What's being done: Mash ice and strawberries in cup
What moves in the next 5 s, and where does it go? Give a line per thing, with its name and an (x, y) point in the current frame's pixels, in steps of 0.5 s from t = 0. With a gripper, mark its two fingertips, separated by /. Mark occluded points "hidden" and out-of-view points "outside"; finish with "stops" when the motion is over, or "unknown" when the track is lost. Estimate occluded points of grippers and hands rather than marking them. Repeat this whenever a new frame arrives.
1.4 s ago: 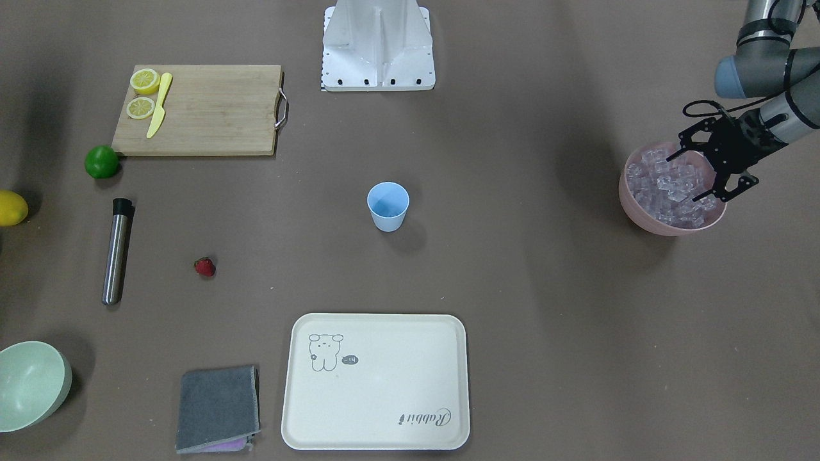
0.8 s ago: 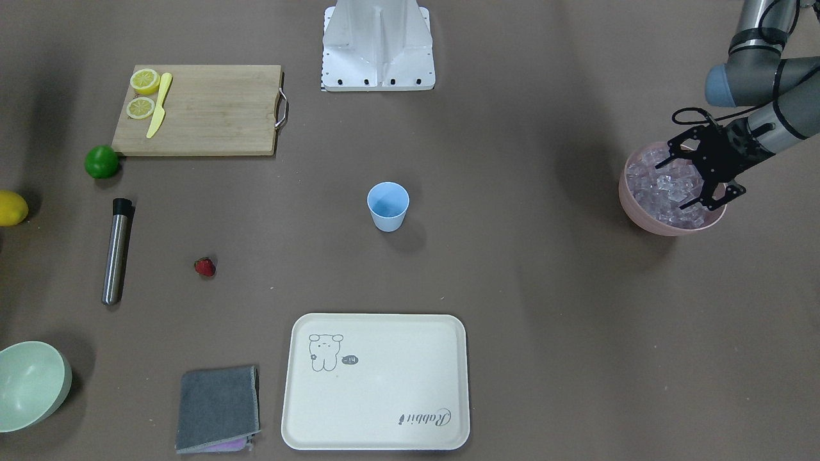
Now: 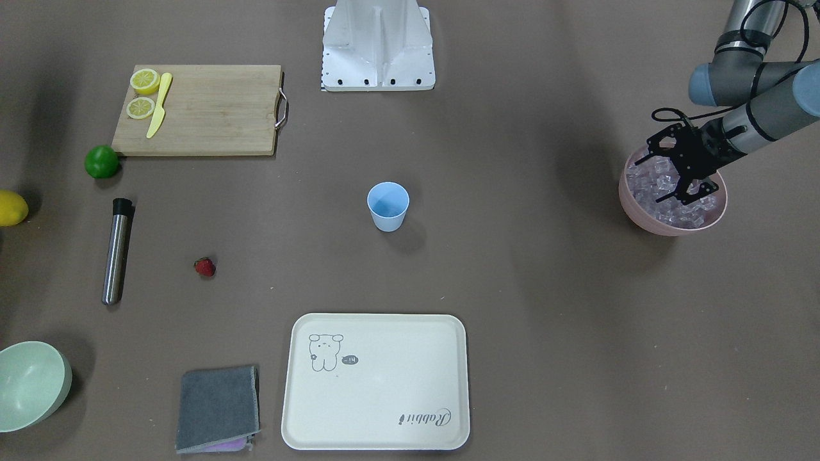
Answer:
clear ice cube: (644, 184) (644, 184) (643, 184) (648, 186) (657, 189) (667, 192) (621, 195) (549, 197) (490, 197) (445, 194) (400, 191)
robot's left gripper: (658, 200)/(639, 165) (654, 198)/(639, 170) (648, 193)/(639, 177) (650, 191)/(643, 180) (664, 196)/(657, 185) (668, 204)/(661, 192) (617, 208)/(610, 195) (559, 205)/(552, 191) (486, 206)/(478, 194) (414, 200)/(406, 188) (394, 197)/(385, 186)

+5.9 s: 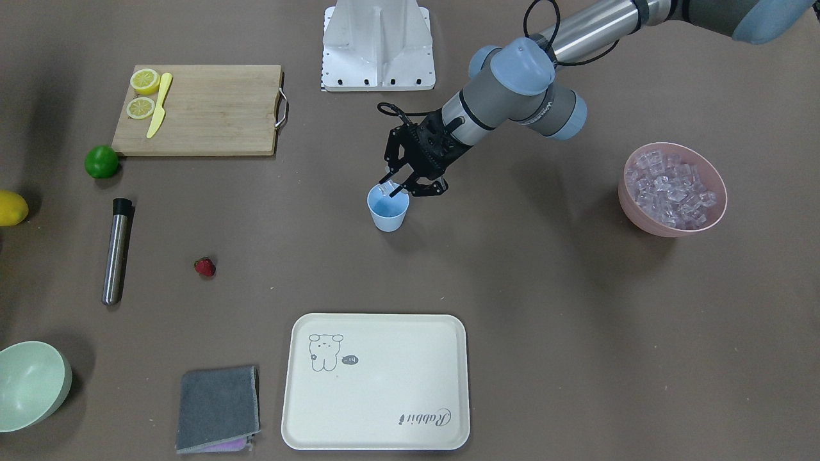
robot's left gripper: (393, 195)/(385, 184) (405, 202)/(384, 172) (442, 210)/(413, 171) (513, 221)/(484, 179) (571, 221)/(539, 180) (608, 211)/(577, 171) (639, 200)/(610, 160) (657, 199)/(628, 159) (675, 203)/(646, 165) (678, 208)/(650, 171) (681, 203)/(653, 168)

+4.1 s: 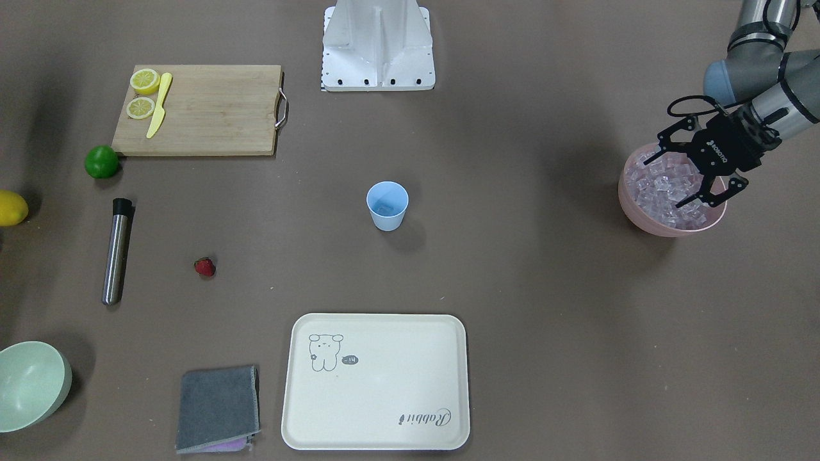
robot's left gripper: (676, 204)/(647, 165) (678, 208)/(650, 171) (681, 202)/(654, 167) (681, 199)/(655, 165) (679, 196)/(655, 164) (672, 188)/(658, 170) stops

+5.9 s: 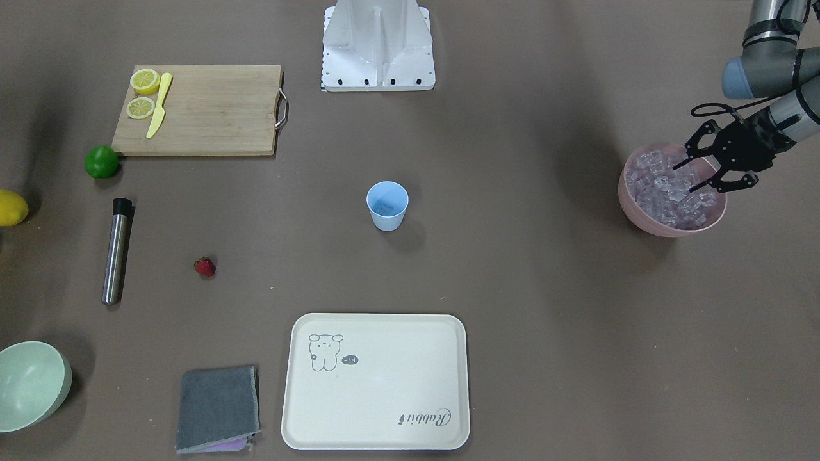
robot's left gripper: (690, 189)/(676, 169) (700, 191)/(685, 171) (700, 191)/(684, 170) (702, 192)/(685, 170) (711, 194)/(685, 161) (709, 193)/(686, 164) (712, 194)/(688, 164) (708, 194)/(684, 165) (701, 198)/(677, 169) (700, 197)/(676, 168) (689, 188)/(678, 175)

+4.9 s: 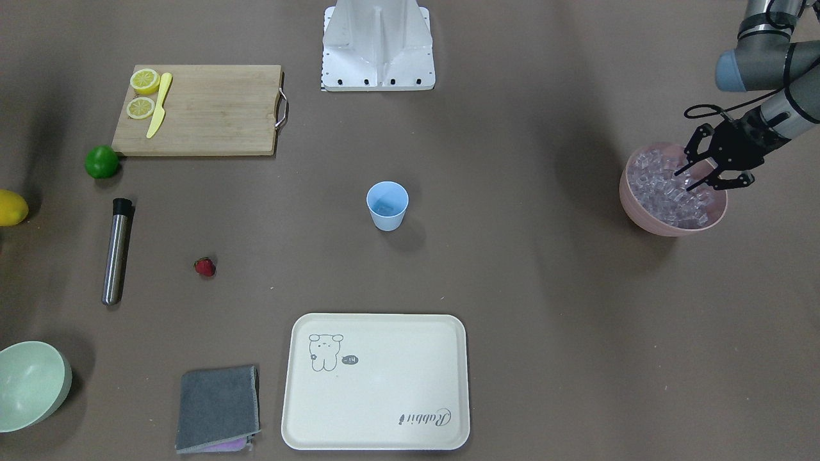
robot's left gripper: (692, 191)/(677, 172) (682, 179)/(682, 179) (679, 172)/(678, 171) (694, 184)/(674, 161) (701, 187)/(677, 161) (703, 188)/(678, 162) (699, 193)/(673, 167) (678, 199)/(655, 171) (677, 196)/(654, 169) (670, 194)/(649, 167) (659, 188)/(652, 178)

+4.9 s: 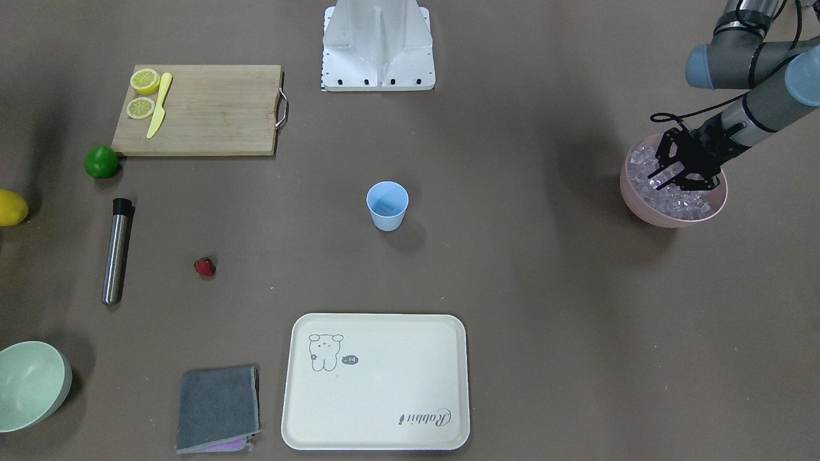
clear ice cube: (657, 181) (662, 190) (668, 200) (606, 206) (524, 210) (442, 214) (409, 213) (399, 211) (391, 209) stops
robot's left gripper: (660, 188)/(651, 177) (670, 191)/(663, 182) (676, 204)/(668, 193) (611, 229)/(602, 217) (509, 239)/(499, 228) (442, 233)/(433, 222) (399, 211)/(390, 201) (393, 201)/(385, 192) (402, 205)/(379, 177) (457, 220)/(420, 180) (581, 247)/(535, 205)

